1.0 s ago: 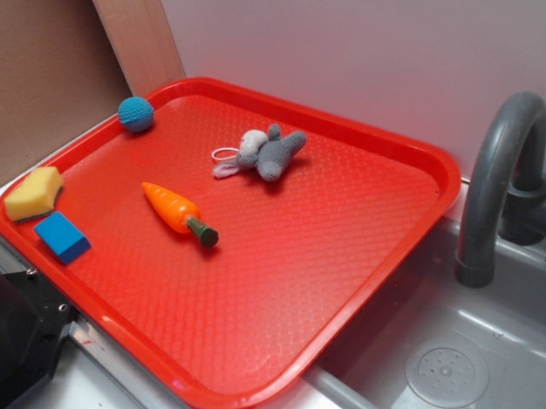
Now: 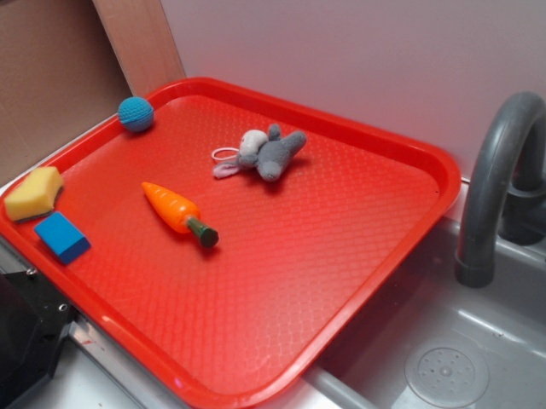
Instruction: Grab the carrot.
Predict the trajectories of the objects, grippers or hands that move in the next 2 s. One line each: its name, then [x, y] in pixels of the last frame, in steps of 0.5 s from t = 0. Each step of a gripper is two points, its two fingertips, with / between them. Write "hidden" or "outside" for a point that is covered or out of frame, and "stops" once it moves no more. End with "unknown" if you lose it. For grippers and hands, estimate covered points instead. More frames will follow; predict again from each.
robot's right gripper: outside/[17, 1] [2, 36]/[82, 4] [91, 122]/[151, 81] [152, 202]/[210, 171] [152, 248]/[210, 221]

